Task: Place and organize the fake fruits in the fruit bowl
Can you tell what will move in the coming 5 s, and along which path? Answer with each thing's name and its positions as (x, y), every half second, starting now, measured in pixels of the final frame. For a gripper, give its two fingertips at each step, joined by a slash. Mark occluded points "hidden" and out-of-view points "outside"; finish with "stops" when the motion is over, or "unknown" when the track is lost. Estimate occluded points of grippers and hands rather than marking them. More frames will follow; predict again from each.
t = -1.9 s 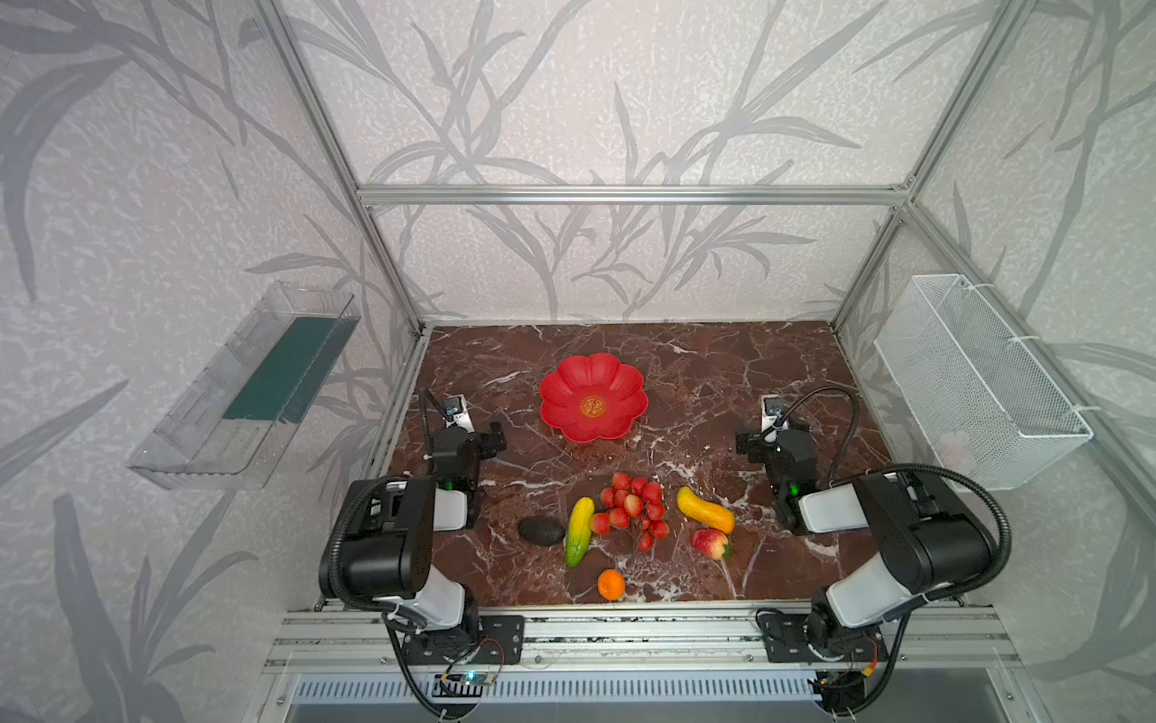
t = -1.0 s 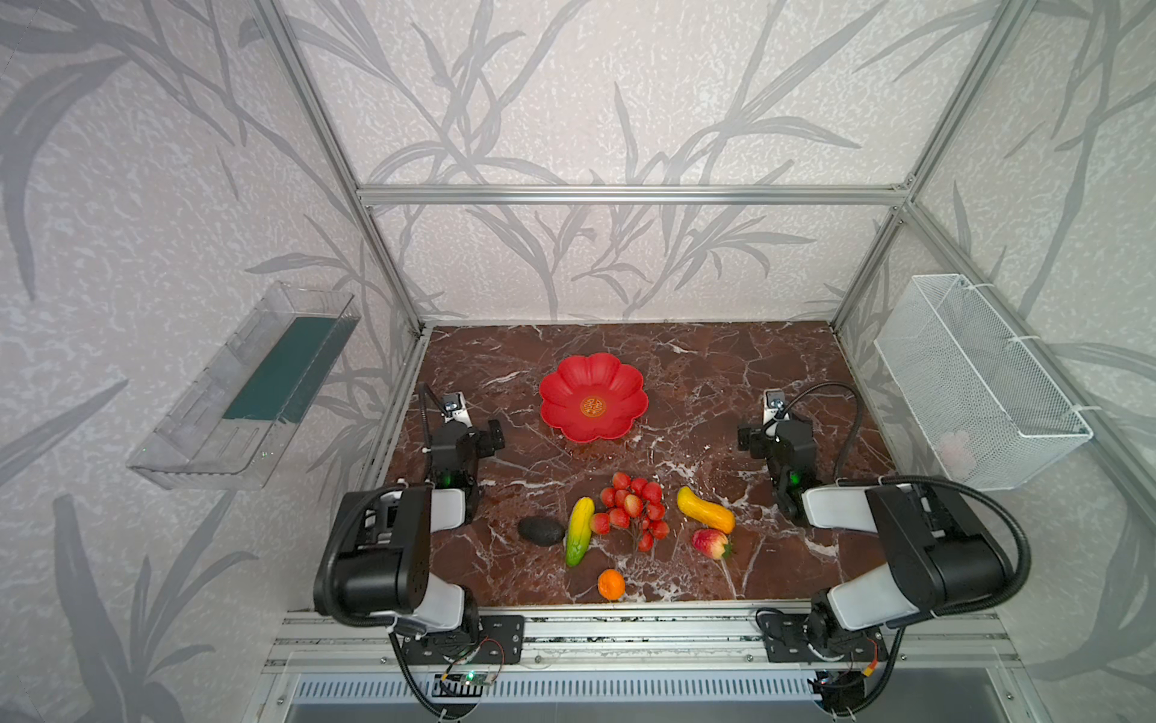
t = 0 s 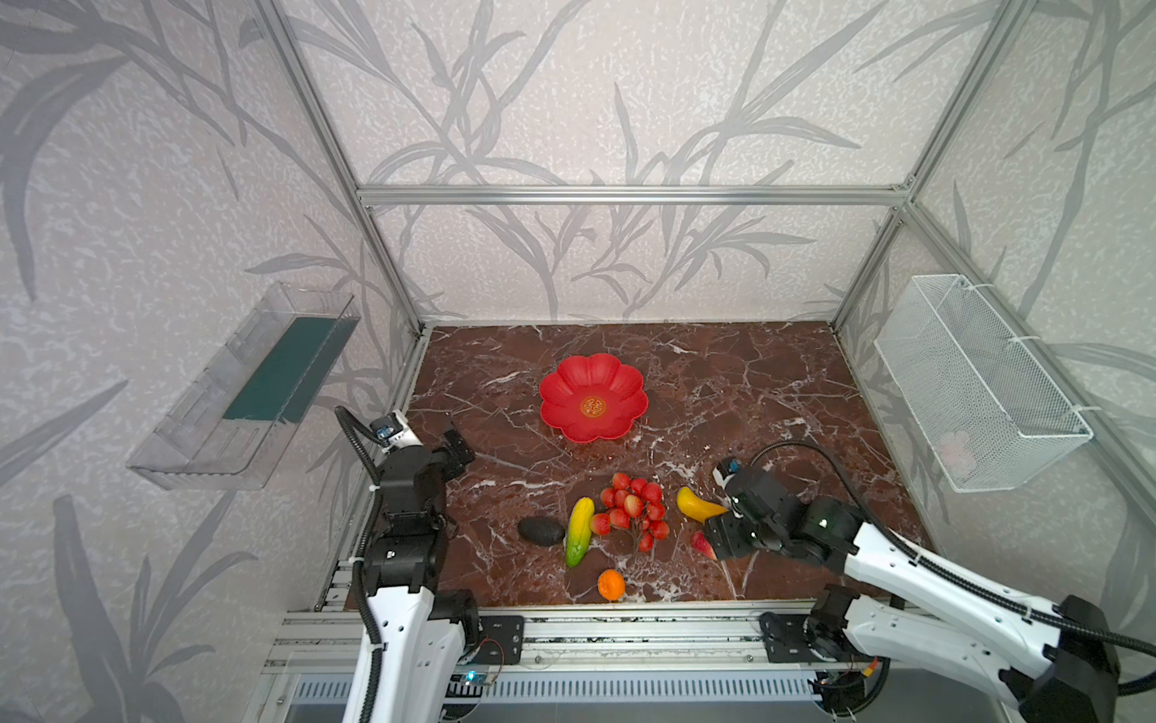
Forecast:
red-yellow apple: (710, 542) (710, 542) (706, 540) (645, 458) hidden hidden (596, 401) stops
robot's left gripper: (404, 447)/(451, 423) (402, 446)/(449, 422) (398, 448)/(445, 423) (397, 448)/(444, 423) (404, 452)/(449, 429) (458, 463)/(490, 448) (494, 500)/(517, 486) (541, 480)/(568, 474) (582, 551)/(612, 563) (603, 573)/(637, 586) (607, 573)/(625, 578)
robot's right gripper: (705, 532)/(741, 519) (704, 549)/(739, 543) (703, 548)/(716, 546) (647, 468)/(659, 463) (584, 405)/(594, 401) (579, 406)/(605, 395) (649, 408)/(688, 395) (691, 441)/(733, 435) (698, 445)/(741, 439) stops

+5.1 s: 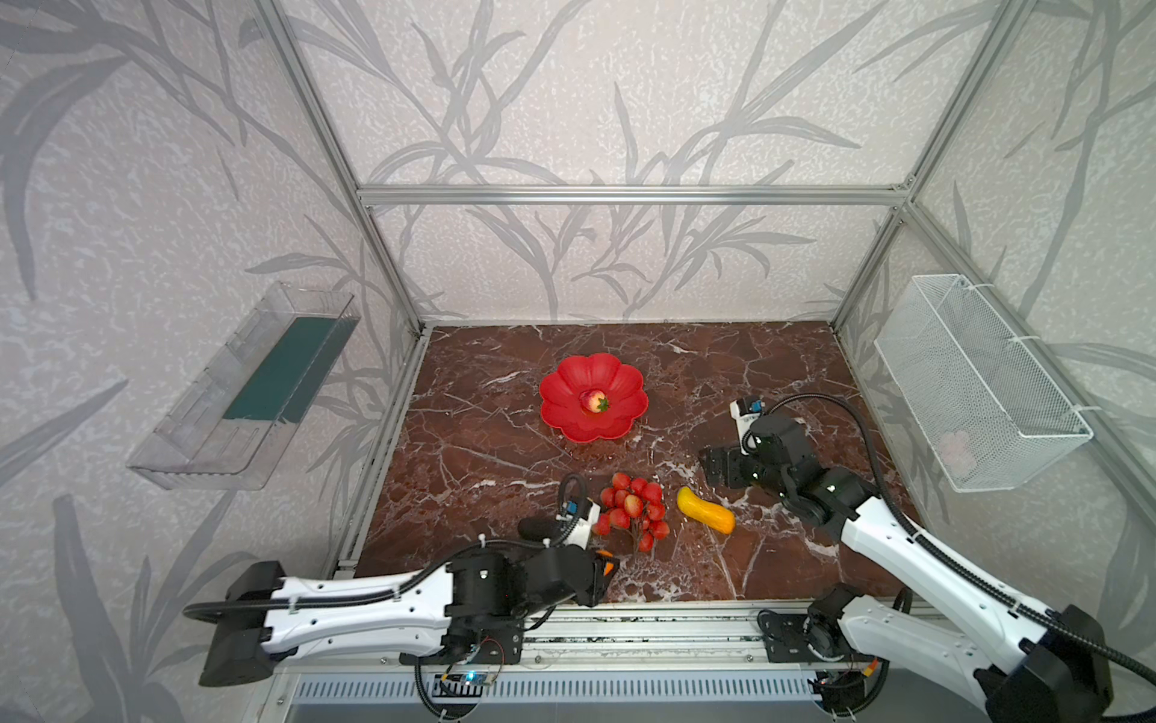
small orange: (603, 569) (560, 460) (572, 443) (584, 428) (587, 423) (587, 423) (587, 423) (581, 424) stops
yellow-orange elongated fruit: (704, 510) (704, 510) (704, 510) (704, 510) (703, 510) (695, 479) (625, 401) (617, 405) stops
robot's left gripper: (601, 558)/(618, 564) (557, 448)/(575, 447) (572, 407)/(586, 403) (580, 425)/(597, 420) (570, 391)/(601, 381) (505, 445)/(543, 435) (495, 503)/(529, 485) (504, 530)/(533, 508) (516, 539)/(549, 522) (522, 527)/(561, 519) (525, 548)/(564, 535)
robot's right gripper: (700, 453)/(742, 447) (688, 472)/(727, 461) (687, 486)/(723, 474) (692, 506)/(727, 493) (687, 519)/(718, 507) (684, 480)/(697, 476) (615, 403)/(627, 399) (607, 400)/(625, 397) (614, 390)/(646, 383) (666, 444)/(703, 432) (686, 454)/(725, 441)

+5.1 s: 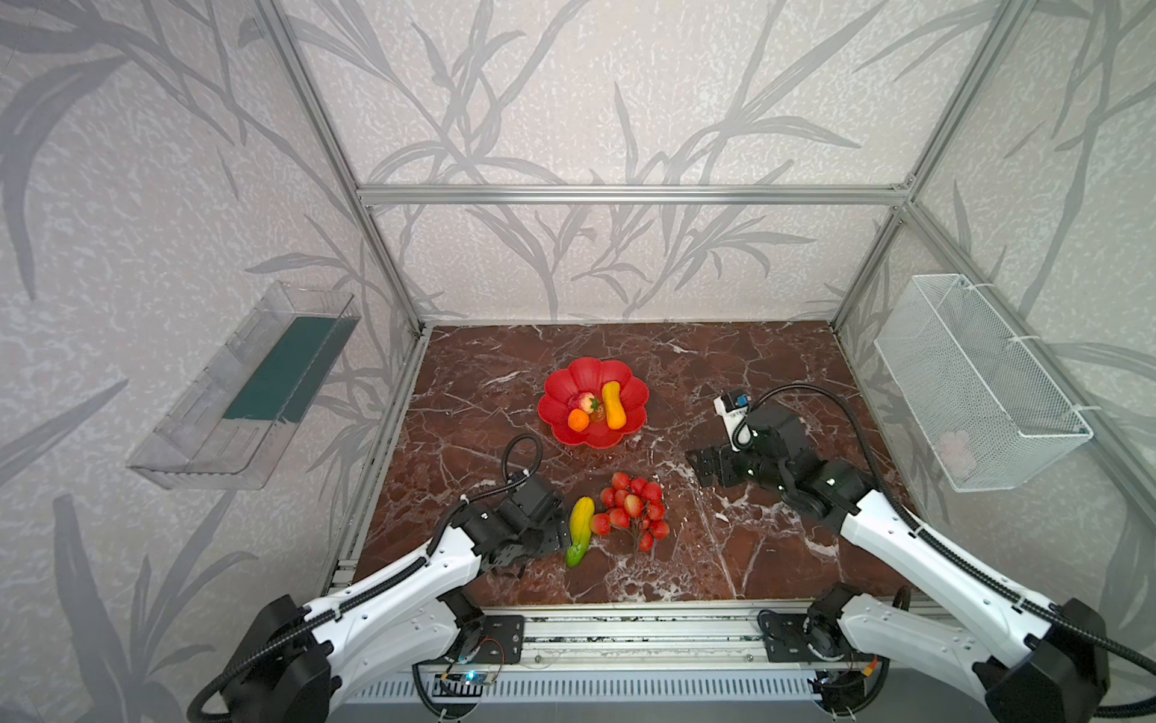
dark avocado: (540, 530) (542, 531) (544, 518) (545, 454) (567, 408) (573, 412) (573, 412) (573, 412) (573, 412) (573, 412) hidden
green-yellow elongated fruit: (578, 531) (578, 531) (578, 531) (578, 531) (578, 531) (578, 531) (578, 531) (577, 531) (575, 528) (574, 474) (603, 422)
robot's left gripper: (527, 545)/(567, 531) (525, 535)/(563, 516) (539, 519)/(555, 511) (544, 421)/(559, 417) (559, 401)/(574, 400) (548, 393)/(575, 390) (545, 497)/(574, 497) (562, 535)/(591, 537) (570, 535)/(586, 536) (556, 473)/(572, 473) (603, 413)/(618, 415)
robot's right gripper: (688, 453)/(727, 440) (693, 454)/(733, 441) (693, 456)/(733, 443) (693, 458)/(733, 446) (698, 465)/(738, 453) (697, 466)/(737, 454) (690, 464)/(730, 454) (688, 461)/(727, 452) (691, 458)/(731, 449) (692, 459)/(732, 449) (699, 474)/(738, 465)

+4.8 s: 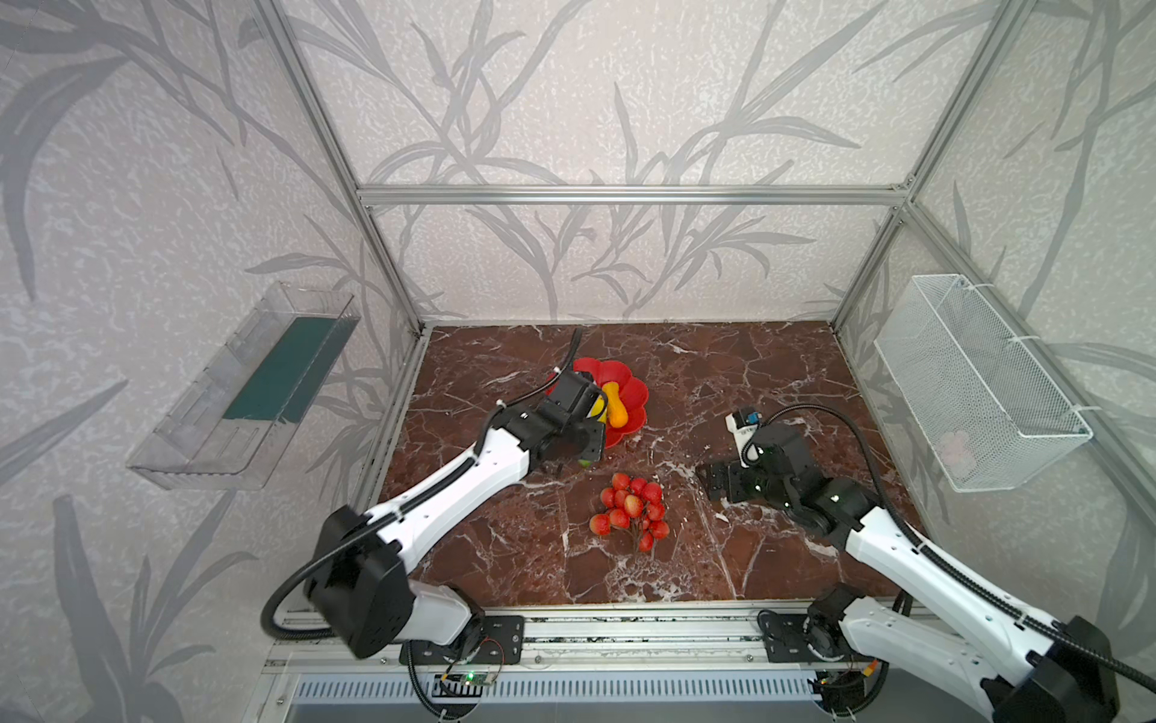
green-yellow elongated fruit: (592, 430) (619, 409) (620, 418) stops
bunch of red berries: (630, 510) (630, 510) (630, 510) (630, 510) (630, 510) (620, 510) (614, 485) (596, 405) (581, 391) (587, 385) (590, 383)
robot's left gripper: (585, 437)/(600, 439) (613, 412)/(627, 415) (607, 413)/(633, 419) (549, 388)/(592, 393) (480, 456)/(528, 451) (472, 469)/(519, 462) (475, 472)/(522, 465) (479, 473)/(524, 468) (484, 472)/(528, 467) (477, 469)/(522, 462) (460, 453)/(511, 445)
robot's right gripper: (698, 469)/(738, 460) (701, 488)/(739, 481) (690, 503)/(723, 499) (646, 543)/(676, 539) (620, 550)/(644, 550) (624, 549)/(628, 549) (620, 521)/(621, 520) (605, 432)/(606, 431) (590, 411)/(591, 411) (585, 411)/(611, 402) (683, 421)/(724, 405)

